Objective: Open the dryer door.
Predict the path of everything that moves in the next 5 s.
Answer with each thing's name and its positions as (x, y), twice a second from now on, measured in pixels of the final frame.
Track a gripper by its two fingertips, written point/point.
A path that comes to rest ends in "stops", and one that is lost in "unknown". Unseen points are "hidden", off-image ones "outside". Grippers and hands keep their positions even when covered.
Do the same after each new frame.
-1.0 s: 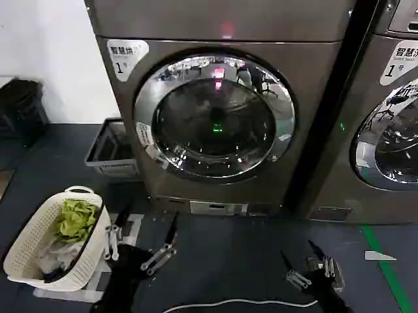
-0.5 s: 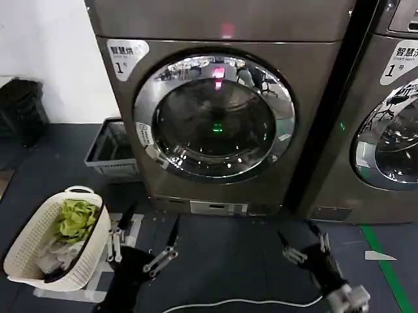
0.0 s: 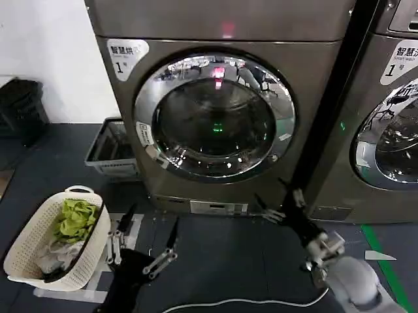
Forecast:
round glass dryer door with chrome rim: (215, 116) (215, 116) (215, 116) (215, 116) (215, 116) (215, 116) (215, 116) (214, 119) (212, 126) (210, 138) (212, 150)
left gripper: (136, 203)/(178, 217) (135, 204)/(178, 217) (135, 204)/(177, 217) (134, 204)/(176, 216) (134, 203)/(176, 216) (134, 203)/(175, 216) (133, 203)/(175, 216) (129, 203)/(172, 216) (109, 203)/(148, 218) (60, 188)/(99, 198) (66, 168)/(102, 179)
right gripper: (254, 193)/(278, 177) (223, 177)/(247, 156) (201, 169)/(224, 148) (179, 161)/(201, 141) (160, 154)/(181, 135) (152, 152)/(171, 133) (144, 151)/(161, 131) (142, 163)/(158, 140) (144, 184)/(157, 154) (164, 212)/(165, 175) (202, 219)/(197, 182)

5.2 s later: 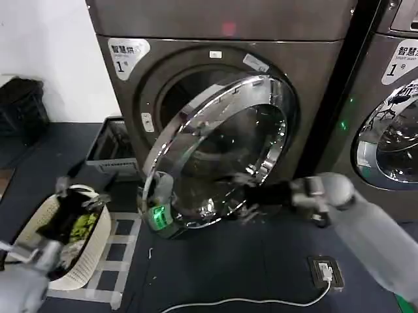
round glass dryer door with chrome rim: (214, 155) (219, 160) (239, 179) (309, 198) (361, 182) (373, 162) (373, 159) (373, 162) stops
left gripper: (85, 160)/(118, 173) (144, 150)/(166, 183) (191, 154)/(219, 185) (254, 159)/(275, 195) (315, 166)/(336, 202) (341, 164)/(361, 195) (317, 172)/(331, 202) (275, 188)/(278, 220) (189, 197)/(181, 221) (102, 207)/(92, 213) (73, 219)/(67, 223)
right gripper: (221, 217)/(216, 181) (291, 213)/(310, 180) outside outside outside outside outside outside outside outside outside

